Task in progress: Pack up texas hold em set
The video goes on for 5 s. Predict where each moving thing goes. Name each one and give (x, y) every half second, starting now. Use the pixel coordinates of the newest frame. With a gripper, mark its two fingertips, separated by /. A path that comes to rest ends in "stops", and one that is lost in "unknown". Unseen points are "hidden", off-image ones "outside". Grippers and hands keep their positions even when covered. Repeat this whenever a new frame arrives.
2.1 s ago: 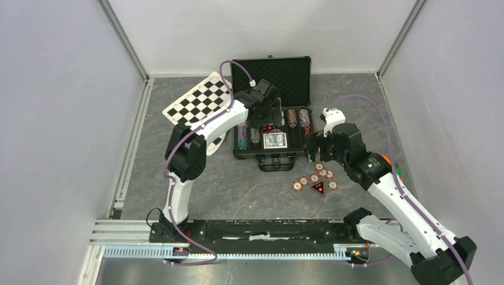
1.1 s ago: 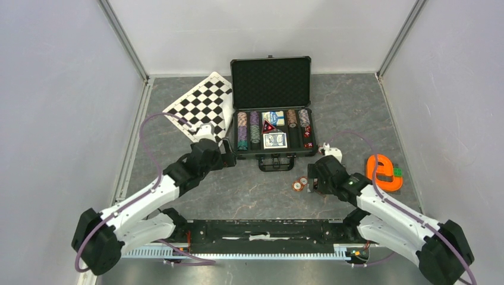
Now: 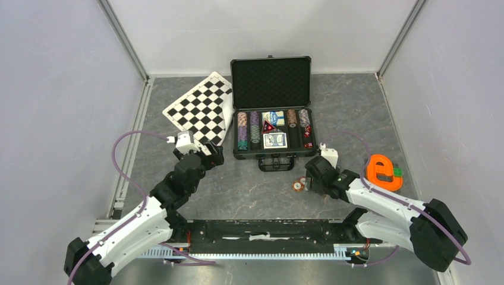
robot's left gripper: (201, 152)/(221, 146) (201, 152)/(221, 147) (201, 153)/(221, 148) (202, 154)/(222, 149) (202, 153)/(223, 149) (214, 155)/(234, 153) (218, 152)/(237, 151) stops
robot's right gripper: (308, 185)/(325, 186) (309, 179)/(324, 180) (288, 133)/(303, 133) (275, 119)/(289, 118) (273, 118)/(292, 115) (302, 138)/(323, 135) (314, 157)/(336, 154) (298, 184)/(316, 178) (289, 188)/(307, 186) (288, 190)/(304, 189) (294, 186)/(303, 185)

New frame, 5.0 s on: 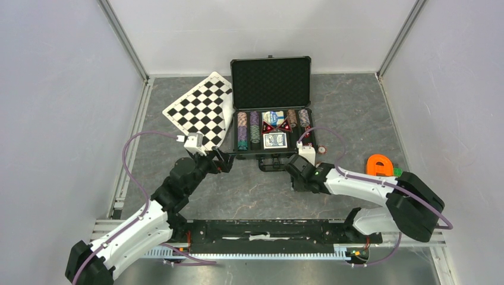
robot's left gripper: (217, 151)/(235, 152) (218, 152)/(236, 153) (235, 157)/(250, 162) (253, 159)/(267, 169) (259, 151)/(270, 160) (264, 148)/(273, 156) (270, 150)/(270, 150) (258, 150)/(258, 150) (254, 152)/(254, 152) (259, 146)/(259, 146) (254, 149)/(254, 149)
robot's right gripper: (294, 186)/(303, 185) (293, 184)/(301, 183) (284, 167)/(291, 167) (265, 148)/(268, 149) (266, 147)/(269, 149) (266, 148)/(269, 150) (266, 148)/(270, 151) (280, 147)/(293, 146) (268, 150)/(274, 131) (272, 144)/(276, 131) (294, 153)/(305, 140)

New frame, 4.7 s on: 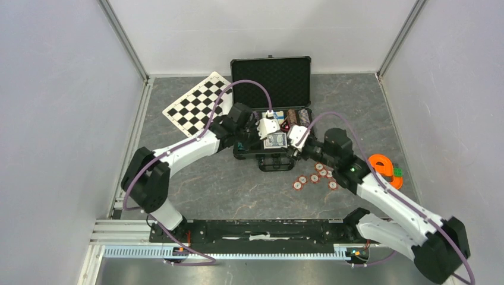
robot's left gripper: (260, 141)/(260, 141) (254, 147)/(254, 147) (253, 144)/(253, 145) (252, 142)/(253, 149) (252, 142)/(253, 146) (252, 141)/(253, 146) (252, 141)/(253, 145) (251, 140)/(253, 146) (251, 139)/(253, 146) (248, 131)/(252, 139) (248, 128)/(251, 135)
robot's right gripper: (281, 146)/(288, 133) (298, 168)/(312, 155) (310, 160)/(332, 152) (319, 148)/(341, 146) (316, 146)/(338, 143) (315, 146)/(337, 144) (320, 147)/(340, 147) (328, 141)/(328, 141) (323, 144)/(323, 144) (324, 155)/(324, 155) (325, 145)/(325, 145)

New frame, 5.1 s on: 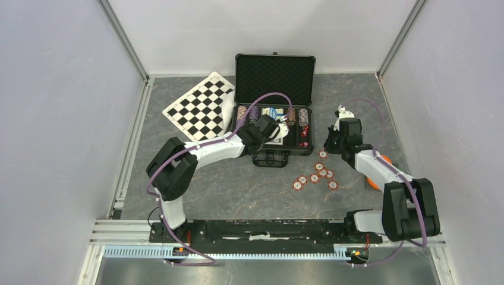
robot's left gripper: (248, 129)/(251, 135) (251, 134)/(252, 138) (251, 138)/(251, 138) (252, 141)/(252, 141) (252, 141)/(252, 141) (251, 140)/(251, 140) (250, 137)/(251, 140) (249, 136)/(250, 141) (247, 132)/(250, 139) stops
robot's right gripper: (325, 145)/(325, 145) (325, 144)/(325, 144) (324, 143)/(324, 143) (323, 143)/(323, 143) (324, 142)/(324, 142) (323, 141)/(323, 141) (323, 141)/(323, 141) (323, 141)/(323, 141) (324, 144)/(324, 144) (326, 145)/(326, 145) (324, 155)/(324, 155)

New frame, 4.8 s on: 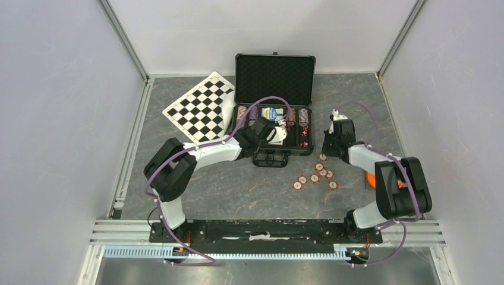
robot's left gripper: (248, 129)/(251, 137) (244, 129)/(248, 138) (244, 130)/(249, 139) (245, 132)/(251, 141) (245, 130)/(250, 137) (244, 131)/(250, 140) (242, 130)/(250, 140) (239, 133)/(257, 148) (224, 145)/(244, 150) (223, 149)/(243, 152) (226, 151)/(245, 155)
robot's right gripper: (324, 150)/(324, 150) (326, 159)/(326, 159) (328, 157)/(328, 157) (327, 158)/(327, 158) (326, 160)/(327, 160) (321, 170)/(323, 170) (320, 170)/(323, 170) (303, 177)/(316, 172) (290, 189)/(305, 182) (292, 189)/(304, 184) (296, 182)/(301, 180)

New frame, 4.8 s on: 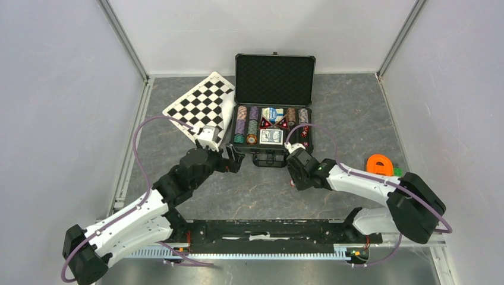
robot's left gripper: (224, 150)/(243, 153) (233, 156)/(251, 161) (260, 186)/(275, 192) (269, 189)/(283, 193) (269, 185)/(284, 190) (253, 173)/(268, 174) (246, 171)/(261, 174) (243, 170)/(257, 175) stops
robot's right gripper: (296, 185)/(301, 183) (297, 175)/(311, 170) (314, 164)/(330, 163) (310, 167)/(317, 166) (303, 177)/(315, 175) (299, 170)/(315, 169) (293, 153)/(307, 154) (296, 166)/(311, 167) (294, 165)/(310, 169) (298, 167)/(310, 171) (301, 168)/(309, 171)

